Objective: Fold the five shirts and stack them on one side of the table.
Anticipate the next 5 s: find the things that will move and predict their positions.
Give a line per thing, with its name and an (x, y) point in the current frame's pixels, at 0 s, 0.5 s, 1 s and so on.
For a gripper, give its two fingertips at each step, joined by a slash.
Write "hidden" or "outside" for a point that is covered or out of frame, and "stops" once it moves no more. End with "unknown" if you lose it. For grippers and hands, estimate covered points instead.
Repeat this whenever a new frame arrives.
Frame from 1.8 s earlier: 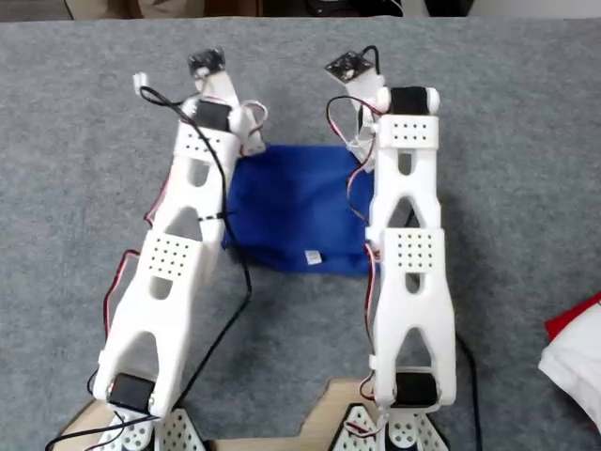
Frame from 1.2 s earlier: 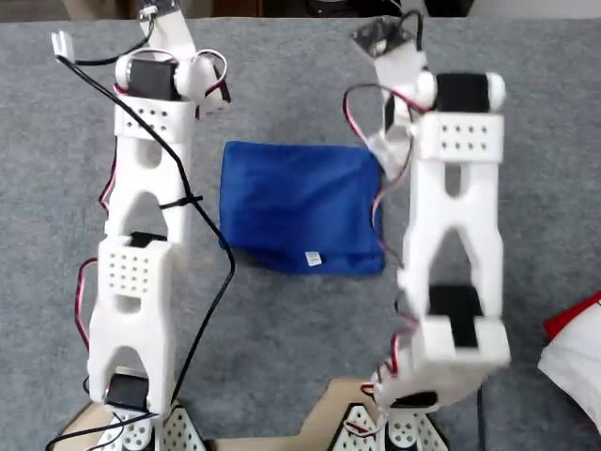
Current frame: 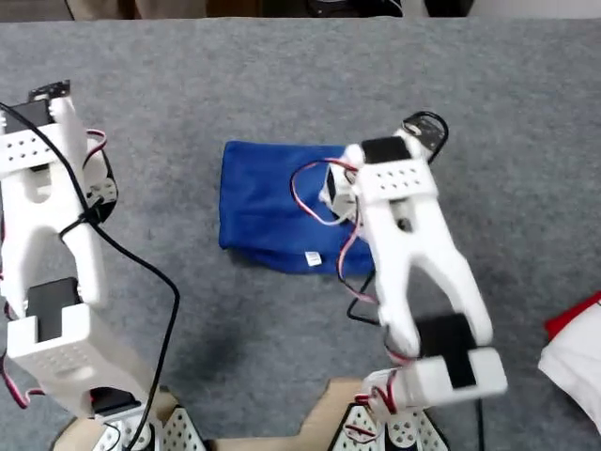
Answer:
folded blue shirt: (301, 208) (301, 207) (300, 203) (303, 194) (352, 189) (456, 215) (559, 264) (591, 320) (593, 334) (587, 337) (581, 341)
left gripper: (99, 221)/(78, 219) (100, 231)/(80, 230) (100, 230)/(80, 229) (97, 223)/(78, 222) (96, 220)/(76, 219) (94, 215)/(74, 214) (92, 211)/(72, 210) (92, 211)/(72, 210) (91, 208)/(71, 207) (89, 204)/(69, 203) (87, 199)/(68, 199)
right gripper: (362, 239)/(377, 207) (346, 229)/(347, 187) (341, 209)/(339, 185) (346, 189)/(347, 180) (405, 174)/(407, 165) (507, 212)/(512, 204) (593, 260)/(599, 253) outside outside outside (548, 212)/(567, 203)

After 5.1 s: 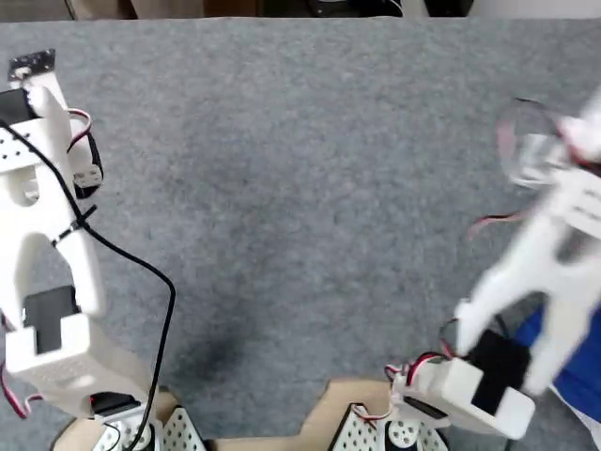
left gripper: (86, 198)/(68, 198) (111, 244)/(93, 244) (136, 291)/(119, 291) (143, 313)/(127, 313) (146, 329)/(131, 329) stops
right gripper: (548, 212)/(567, 203) (490, 250)/(506, 244) (431, 288)/(445, 286) (418, 306)/(430, 304) (415, 318)/(425, 316) stops

